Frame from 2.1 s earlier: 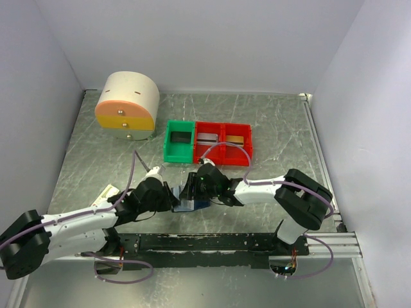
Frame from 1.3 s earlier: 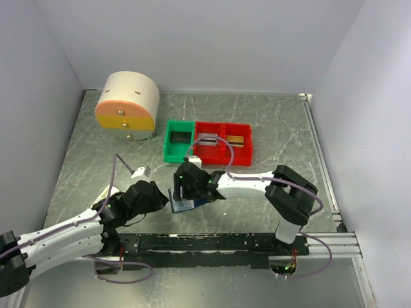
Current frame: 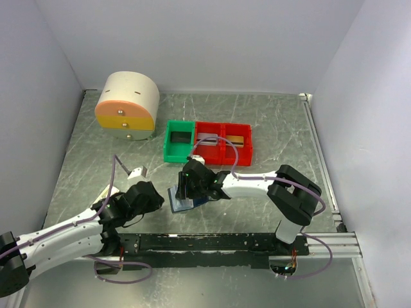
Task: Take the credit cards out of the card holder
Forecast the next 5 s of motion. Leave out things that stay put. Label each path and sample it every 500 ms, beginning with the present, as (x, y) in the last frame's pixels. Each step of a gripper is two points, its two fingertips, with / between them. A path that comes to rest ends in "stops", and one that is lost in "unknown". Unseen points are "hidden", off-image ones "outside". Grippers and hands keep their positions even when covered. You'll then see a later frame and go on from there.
silver credit card: (184, 197) (184, 196) (185, 197) (186, 198) (187, 198) (189, 198) (190, 198) (192, 198) (196, 197) (198, 196) (200, 195)
robot's left gripper: (159, 200)/(164, 199) (167, 199)/(171, 198) (173, 201)/(178, 201) (174, 199)/(177, 198) (182, 198)/(186, 198) (184, 200)/(189, 199) (181, 201)/(188, 200) (187, 204)/(193, 203) (194, 199)/(201, 199) (199, 197)/(207, 197) (198, 200)/(203, 201)
robot's right gripper: (177, 196)/(188, 196) (179, 196)/(186, 196) (180, 196)/(187, 196) (182, 196)/(188, 197) (183, 196)/(189, 197) (183, 196)/(190, 197) (184, 196)/(190, 197) (183, 195)/(192, 197) (190, 184)/(203, 187) (204, 185)/(211, 186) (200, 190)/(202, 190)

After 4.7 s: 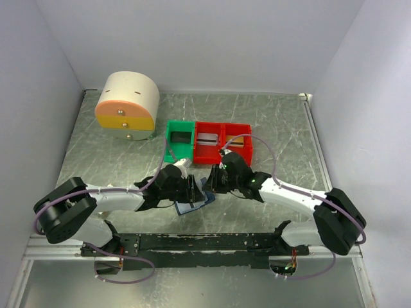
robot's left gripper: (198, 199)/(205, 199) (195, 202)/(202, 203) (188, 200)/(196, 200) (192, 198)/(200, 197) (195, 199)/(199, 198) (195, 200)/(195, 200) (196, 203)/(196, 203) (196, 204)/(196, 204) (196, 204)/(198, 205) (195, 204)/(195, 204) (190, 203)/(190, 203)
robot's right gripper: (203, 188)/(206, 189) (202, 194)/(205, 194) (204, 196)/(207, 197) (207, 195)/(210, 195) (207, 195)/(210, 196) (207, 196)/(210, 196) (207, 193)/(210, 193) (207, 199)/(210, 200) stops

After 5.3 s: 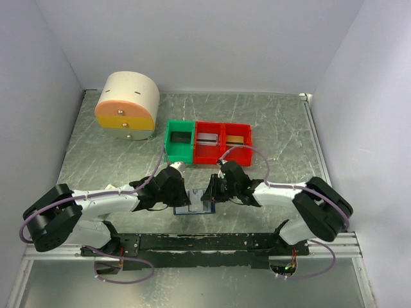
silver credit card: (196, 201) (198, 201) (198, 201) (193, 196) (186, 189) (180, 183) (185, 181) (191, 179) (193, 178) stops
robot's left gripper: (190, 203)/(190, 203) (191, 204)/(193, 204) (193, 205)/(196, 204) (198, 206)/(199, 205) (190, 199)/(190, 199) (179, 189)/(179, 189) (186, 185)/(186, 185) (191, 186)/(191, 186) stops
robot's right gripper: (201, 199)/(204, 199) (201, 199)/(203, 200) (201, 198)/(203, 199) (201, 199)/(203, 200) (201, 198)/(205, 198) (203, 164)/(213, 164) (201, 171)/(208, 167) (196, 179)/(198, 176) (196, 179)/(196, 177) (198, 179)/(198, 179) (198, 181)/(198, 180)

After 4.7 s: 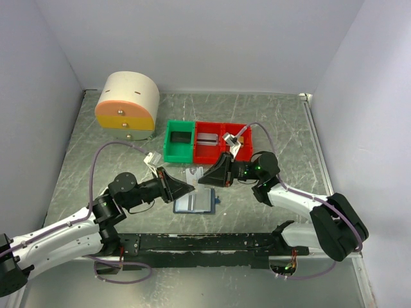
silver credit card: (195, 178) (195, 175) (210, 160) hidden hidden hidden hidden hidden hidden hidden (207, 140)
robot's left gripper: (193, 186)/(193, 186) (184, 183)/(193, 188) (152, 172)/(173, 173) (124, 161)/(146, 159) (122, 159)/(144, 157) (123, 159)/(145, 157) (124, 159)/(145, 158) (124, 159)/(145, 158) (126, 160)/(147, 160) (127, 160)/(148, 160) (133, 162)/(153, 163)
robot's right gripper: (198, 181)/(198, 180) (198, 180)/(198, 180) (212, 162)/(213, 162) (216, 148)/(217, 147) (208, 143)/(209, 142) (208, 139)/(209, 139) (209, 136)/(209, 136) (209, 135)/(209, 135) (208, 141)/(209, 138) (209, 142)/(211, 138) (203, 131)/(212, 127)

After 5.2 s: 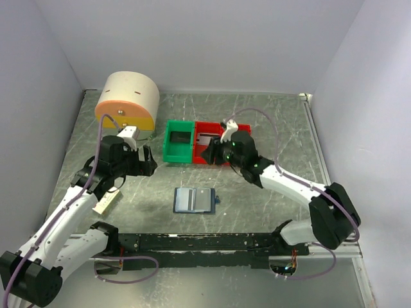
robot's left gripper: (137, 163)/(156, 165) (157, 177)/(172, 176) (175, 191)/(188, 192) (177, 195)/(189, 196) (178, 199)/(187, 200) (180, 202)/(186, 203) (179, 201)/(186, 202) (172, 195)/(180, 195) (162, 194)/(172, 193) (168, 197)/(178, 197) (172, 197)/(181, 198)
robot's right gripper: (200, 154)/(207, 152) (195, 189)/(201, 189) (204, 202)/(209, 202) (204, 204)/(209, 204) (203, 204)/(209, 205) (200, 201)/(204, 202) (195, 200)/(199, 201) (186, 194)/(190, 194) (177, 192)/(183, 193) (187, 197)/(192, 198) (188, 195)/(192, 197)

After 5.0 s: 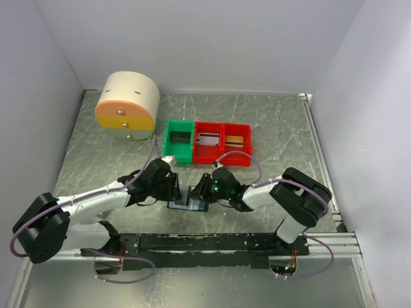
black credit card: (182, 196) (185, 195) (185, 196) (185, 196) (184, 196) (183, 196) (185, 196) (187, 196) (189, 196) (190, 196) (193, 196)
robot's left gripper: (173, 196)/(182, 197) (176, 197)/(181, 198) (175, 199)/(180, 199) (175, 199)/(179, 200) (173, 200)/(178, 200) (174, 192)/(183, 193) (179, 197)/(183, 198) stops

